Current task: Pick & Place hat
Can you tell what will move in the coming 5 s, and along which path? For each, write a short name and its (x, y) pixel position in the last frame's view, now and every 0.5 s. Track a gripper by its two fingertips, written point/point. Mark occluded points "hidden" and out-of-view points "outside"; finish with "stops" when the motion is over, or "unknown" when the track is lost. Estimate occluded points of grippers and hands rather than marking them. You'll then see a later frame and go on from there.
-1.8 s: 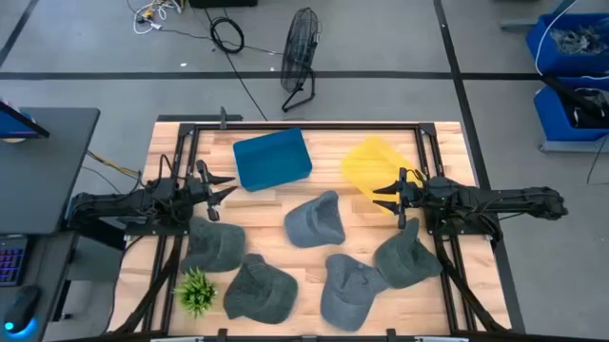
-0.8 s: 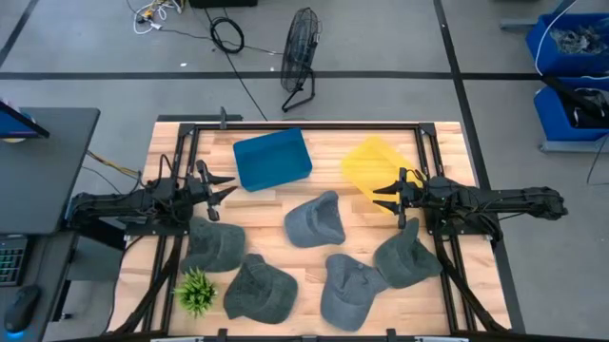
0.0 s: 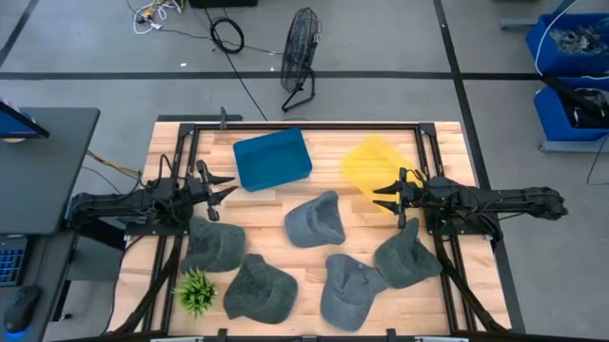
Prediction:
robot's left gripper: (235, 179)/(237, 186) (235, 179)/(237, 186) (235, 179)/(237, 186) (232, 174)/(234, 181) (234, 155)/(237, 163) (255, 150)/(258, 158) (241, 157)/(243, 165) (238, 159)/(240, 167) (239, 158)/(240, 166) stops
robot's right gripper: (373, 201)/(373, 192) (373, 201)/(373, 192) (373, 201)/(373, 192) (373, 201)/(373, 192) (373, 201)/(373, 192) (373, 201)/(373, 192) (373, 201)/(373, 192) (373, 192)/(375, 183) (378, 183)/(379, 174) (385, 160)/(390, 154) (385, 170)/(385, 161)

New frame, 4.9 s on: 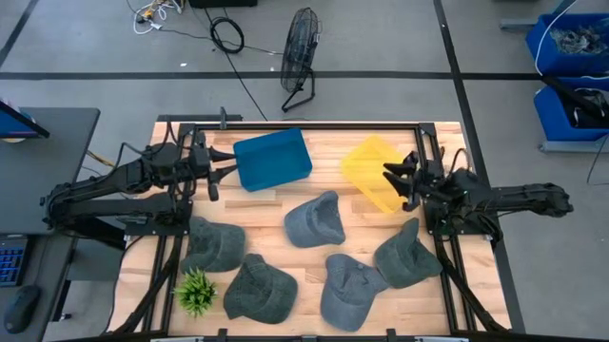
grey cap: (315, 221) (315, 221) (315, 223) (320, 219) (337, 204) (355, 186) (373, 167) (367, 160) stops
yellow plastic basket: (381, 173) (381, 173) (381, 173) (381, 173) (381, 173) (382, 171) (383, 169) (373, 160) stops
robot's right gripper: (384, 172)/(385, 164) (333, 203)/(334, 196) (322, 234)/(323, 227) (325, 229)/(325, 229) (353, 185)/(353, 185) (386, 154)/(386, 154) (380, 168)/(380, 168) (363, 159)/(365, 158) (361, 148)/(367, 143) (391, 145)/(391, 145) (379, 155)/(379, 155)

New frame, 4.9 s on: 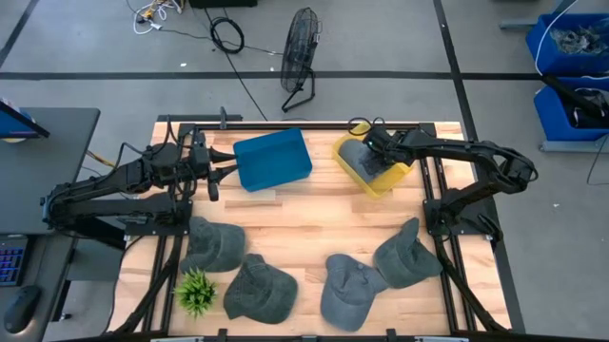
grey cap: (350, 291) (350, 291) (350, 291) (350, 291) (348, 289) (346, 288) (345, 271) (354, 202) (364, 162) (372, 157) (371, 158)
robot's right gripper: (381, 157)/(381, 157) (352, 158)/(352, 158) (339, 202)/(340, 198) (341, 237)/(340, 224) (359, 286)/(359, 274) (350, 280)/(351, 270) (350, 271)/(351, 270) (366, 200)/(366, 199) (388, 151)/(388, 151) (389, 154)/(389, 154) (370, 159)/(372, 159)

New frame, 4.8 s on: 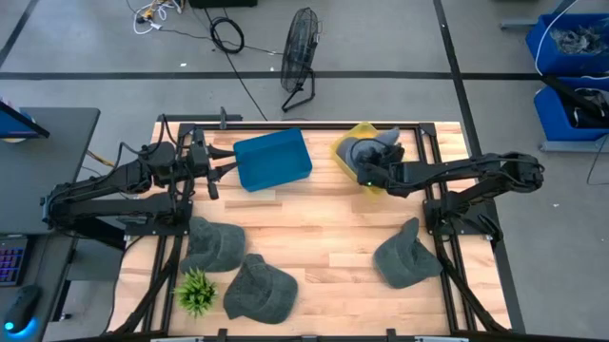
robot's right gripper: (373, 153)/(374, 153) (368, 162)/(373, 161) (362, 151)/(370, 143) (366, 164)/(366, 153) (369, 176)/(366, 165) (364, 175)/(364, 173) (370, 159)/(370, 159) (366, 155)/(366, 155) (355, 166)/(356, 165) (349, 160)/(354, 153) (353, 162)/(357, 154)

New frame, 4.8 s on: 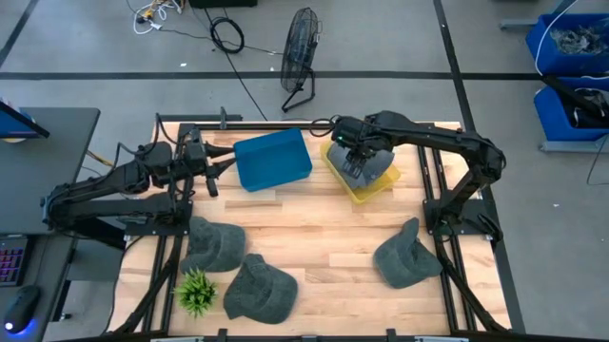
dark green cap: (213, 246) (213, 246) (213, 246) (213, 246) (213, 246) (213, 246) (213, 246) (214, 242) (225, 225) (251, 174) (265, 159)
robot's left gripper: (236, 150)/(238, 157) (232, 158)/(234, 165) (222, 158)/(225, 165) (235, 181)/(236, 187) (242, 202)/(244, 208) (220, 225)/(224, 229) (210, 243)/(216, 245) (212, 239)/(217, 241) (225, 225)/(225, 226) (246, 177)/(246, 177) (277, 146)/(278, 146)
robot's right gripper: (354, 158)/(359, 150) (348, 167)/(351, 160) (367, 170)/(371, 164) (349, 190)/(350, 183) stops

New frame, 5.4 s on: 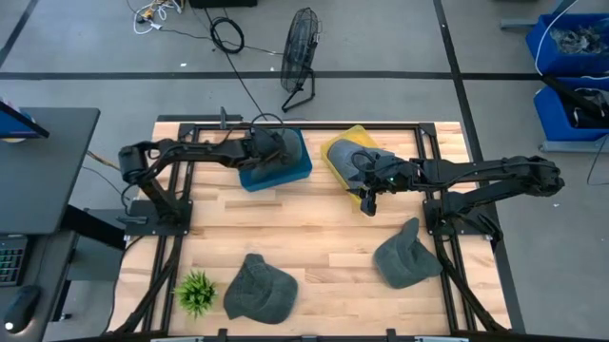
dark green cap: (261, 291) (261, 291) (261, 291) (262, 291) (268, 289) (272, 263) (270, 210) (267, 157) (275, 158) (280, 161) (281, 161)
robot's left gripper: (272, 150)/(275, 150) (264, 148)/(271, 151) (262, 217)/(267, 221) (252, 279)/(258, 283) (268, 285)/(273, 287) (281, 265)/(281, 265) (273, 173)/(273, 174) (263, 152)/(264, 152) (266, 162)/(268, 163) (267, 152)/(274, 156) (266, 157)/(272, 162)
robot's right gripper: (347, 190)/(349, 180) (351, 198)/(352, 188) (352, 205)/(352, 196) (352, 202)/(353, 194) stops

